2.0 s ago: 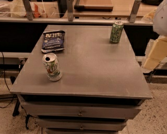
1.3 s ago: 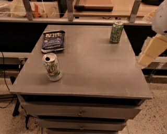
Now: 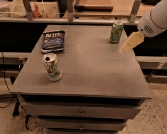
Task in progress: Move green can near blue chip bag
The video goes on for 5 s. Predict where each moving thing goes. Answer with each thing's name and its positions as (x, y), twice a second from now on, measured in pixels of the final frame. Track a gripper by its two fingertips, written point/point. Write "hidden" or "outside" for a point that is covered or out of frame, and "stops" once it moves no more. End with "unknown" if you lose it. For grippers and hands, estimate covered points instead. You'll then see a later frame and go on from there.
green can: (117, 32) (117, 32) (117, 32) (117, 32) (117, 32) (117, 32) (117, 32) (117, 32) (117, 32) (117, 30) (118, 28)
robot gripper: (122, 51)/(138, 23) (115, 48)/(131, 23) (110, 44)/(126, 23) (106, 40)/(122, 23) (105, 38)/(120, 23) (105, 38)/(119, 23) (105, 37)/(118, 23) (106, 34)/(117, 23) (110, 32)/(116, 25) (111, 31)/(116, 25) (111, 28)/(116, 23)

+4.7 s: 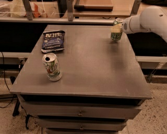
green can: (117, 30) (118, 27) (112, 25) (102, 25) (87, 26) (78, 29) (71, 30) (68, 30) (68, 31) (68, 32) (70, 34)
robot gripper: (111, 30)/(116, 24) (111, 27)/(117, 22) (105, 26)/(111, 21) (95, 26)/(100, 21) (81, 29)/(86, 22) (72, 31)/(76, 25) (65, 33)/(69, 26) (62, 33)/(66, 26) (62, 34)/(66, 27) (62, 35)/(66, 28) (62, 38)/(66, 27)

